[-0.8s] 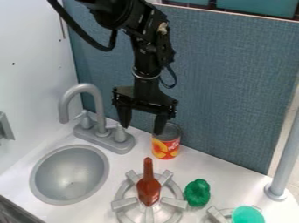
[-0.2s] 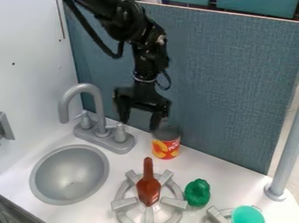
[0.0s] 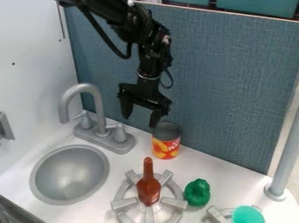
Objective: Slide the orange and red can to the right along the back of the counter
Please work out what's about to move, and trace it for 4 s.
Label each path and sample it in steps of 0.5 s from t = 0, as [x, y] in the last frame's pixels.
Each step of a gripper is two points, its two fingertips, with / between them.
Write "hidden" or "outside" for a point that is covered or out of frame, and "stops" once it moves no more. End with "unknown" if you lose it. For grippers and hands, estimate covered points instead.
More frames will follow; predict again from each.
orange and red can: [166, 141] [166, 141] [166, 141] [170, 142] [188, 148] [206, 155] [223, 161] [236, 165] [236, 165]
black robot gripper: [126, 118]/[152, 128] [119, 118]/[140, 131] [116, 119]/[135, 134] [120, 119]/[138, 134] [141, 129]/[157, 144] [161, 140]/[177, 155] [177, 142]/[194, 159] [184, 137]/[205, 156] [173, 124]/[198, 140]

